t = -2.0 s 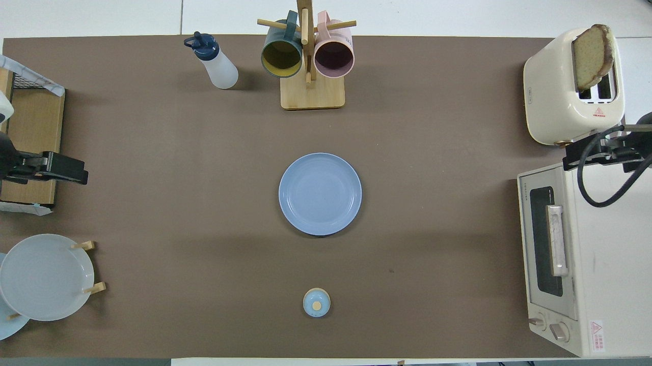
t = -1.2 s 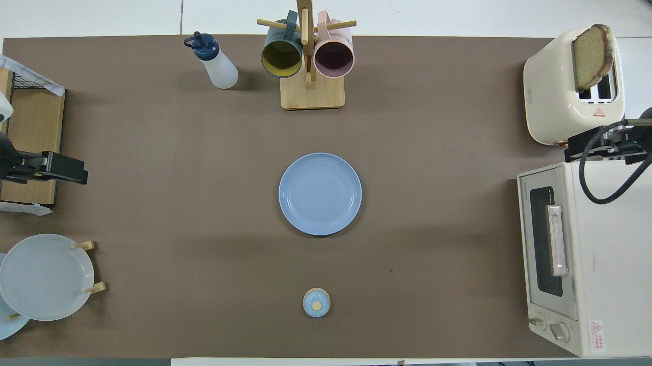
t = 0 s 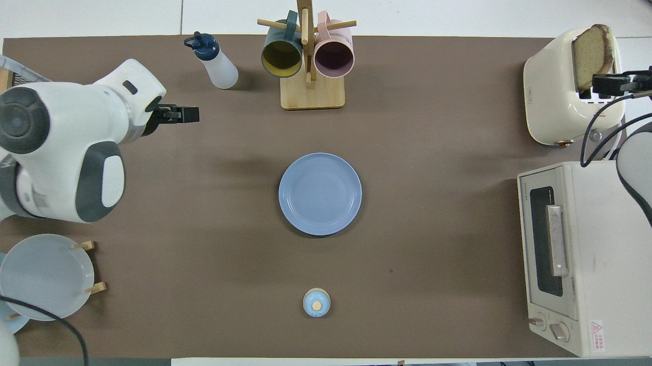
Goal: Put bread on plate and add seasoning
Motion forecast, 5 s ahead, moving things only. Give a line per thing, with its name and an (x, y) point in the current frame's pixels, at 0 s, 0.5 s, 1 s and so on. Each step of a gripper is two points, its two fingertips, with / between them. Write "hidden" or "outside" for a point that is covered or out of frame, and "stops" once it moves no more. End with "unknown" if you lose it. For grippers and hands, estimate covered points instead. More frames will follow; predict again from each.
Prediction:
slice of bread: (590, 63) (590, 63) (590, 63) (590, 63) (588, 67) (511, 99) (388, 156) (333, 181) (323, 187) (318, 193) (317, 198)
seasoning bottle with blue cap: (215, 63) (215, 63) (215, 63) (215, 63) (215, 63) (215, 63) (215, 63) (215, 62) (214, 61) (214, 60) (202, 51)
robot's left gripper: (191, 110)/(149, 109) (237, 102)/(199, 103) (239, 81)/(203, 86) (232, 73)/(197, 77) (235, 73)/(199, 76) (234, 69)/(199, 72) (236, 66)/(201, 69) (234, 56)/(198, 60) (233, 55)/(198, 59) (228, 58)/(208, 59) (213, 49)/(196, 51)
robot's right gripper: (651, 69)/(597, 77) (629, 48)/(583, 49) (612, 46)/(594, 45) (608, 52)/(605, 52) (608, 44)/(604, 45) (517, 73)/(513, 75) (391, 133)/(387, 135) (326, 166)/(322, 166) (324, 173)/(321, 173) (314, 182)/(311, 182) (329, 186)/(326, 186)

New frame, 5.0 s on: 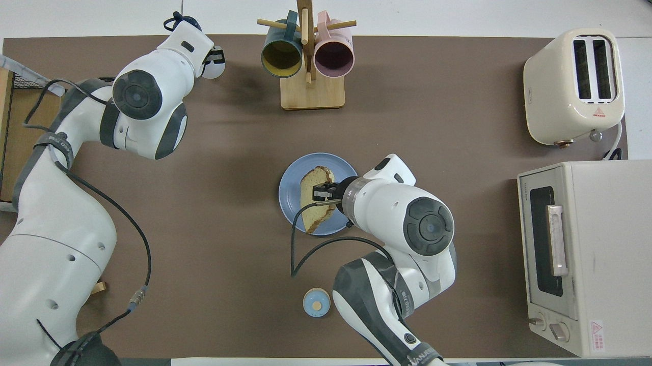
slice of bread: (318, 198) (326, 193) (331, 193) stops
seasoning bottle with blue cap: (201, 50) (190, 68) (194, 104) (199, 144) (203, 204) (208, 233) (211, 237) stops
robot's left gripper: (211, 48)/(194, 49) (197, 65)/(178, 65) (211, 125)/(191, 119) (185, 215)/(170, 197) (190, 254)/(185, 230) (210, 259)/(205, 236) stops
robot's right gripper: (330, 186)/(328, 186) (345, 184)/(341, 184) (371, 177)/(340, 175) (425, 160)/(380, 158) (545, 171)/(490, 174) (581, 161)/(529, 164) (493, 189)/(447, 199) (448, 221)/(401, 238) (327, 250)/(268, 245) (264, 245)/(227, 240) (250, 245)/(221, 241)

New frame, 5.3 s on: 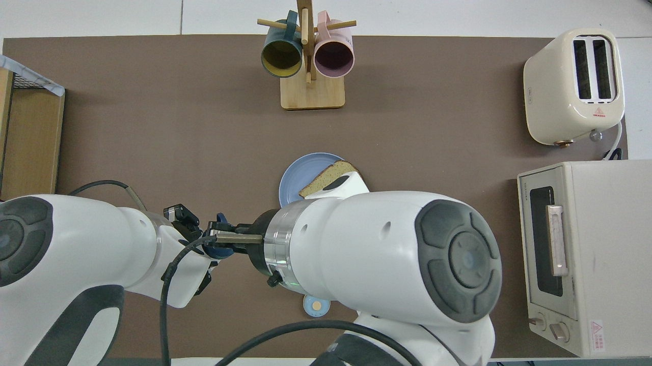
seasoning bottle with blue cap: (212, 238) (212, 238) (212, 238) (212, 238) (212, 237) (215, 236) (217, 236) (217, 235) (216, 234) (217, 237) (224, 251)
robot's right gripper: (248, 239)/(224, 236) (248, 234)/(226, 231) (245, 233)/(227, 230) (240, 236)/(222, 234) (235, 235)/(227, 234) (239, 225)/(231, 222) (244, 224)/(236, 222) (243, 224)/(235, 221) (244, 220)/(236, 216) (242, 193)/(236, 189) (276, 198)/(249, 178)

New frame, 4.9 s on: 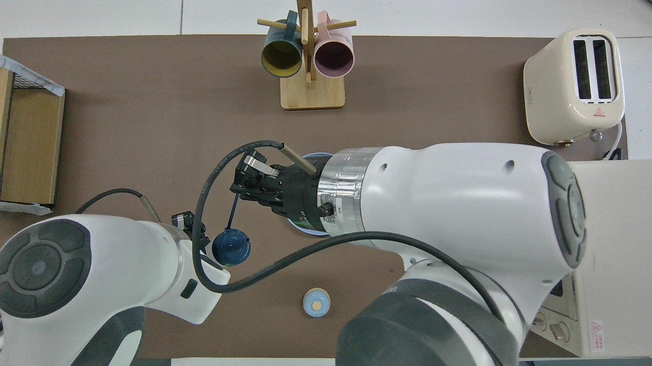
seasoning bottle with blue cap: (224, 250) (221, 252) (223, 241) (228, 228) hidden (270, 195) (270, 192) (271, 188) (266, 184) (271, 189) (256, 179)
robot's left gripper: (212, 273)/(207, 250) (210, 273)/(206, 250) (201, 258)/(194, 235) (224, 237)/(216, 216) (271, 214)/(267, 195) (260, 204)/(258, 186) (255, 193)/(256, 175) (272, 199)/(276, 183) (245, 180)/(248, 163) (270, 199)/(275, 183) (234, 174)/(235, 156)
robot's right gripper: (259, 192)/(240, 178) (364, 185)/(317, 159) (504, 173)/(450, 160) (574, 154)/(517, 150) (583, 162)/(526, 160) (592, 161)/(534, 161) (605, 160)/(548, 160) stops

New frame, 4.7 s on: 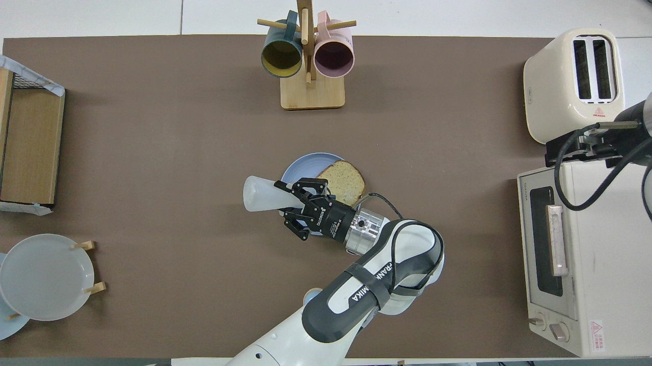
seasoning bottle with blue cap: (280, 196) (243, 169) (259, 178) (252, 173) hidden (142, 81) (151, 73) (172, 66) (188, 69) (193, 74) (195, 75)
robot's left gripper: (263, 195)/(266, 178) (234, 174)/(236, 156) (268, 194)/(271, 177) (238, 174)/(238, 157) (213, 171)/(202, 153) (149, 117)/(125, 105) (165, 76)/(142, 71) (190, 69)/(171, 65) (203, 71)/(185, 67) (204, 74)/(187, 69) (206, 77)/(191, 73)

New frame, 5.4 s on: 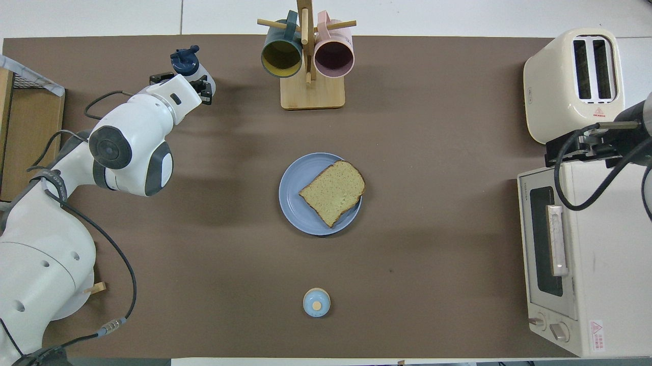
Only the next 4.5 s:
robot's left gripper: (203, 76)/(189, 72) (204, 77)/(186, 72) (211, 82)/(175, 75) (204, 92)/(168, 86) (229, 142)/(190, 136) (195, 152)/(140, 149) (60, 169)/outside (35, 181)/outside (23, 185)/outside (48, 173)/outside

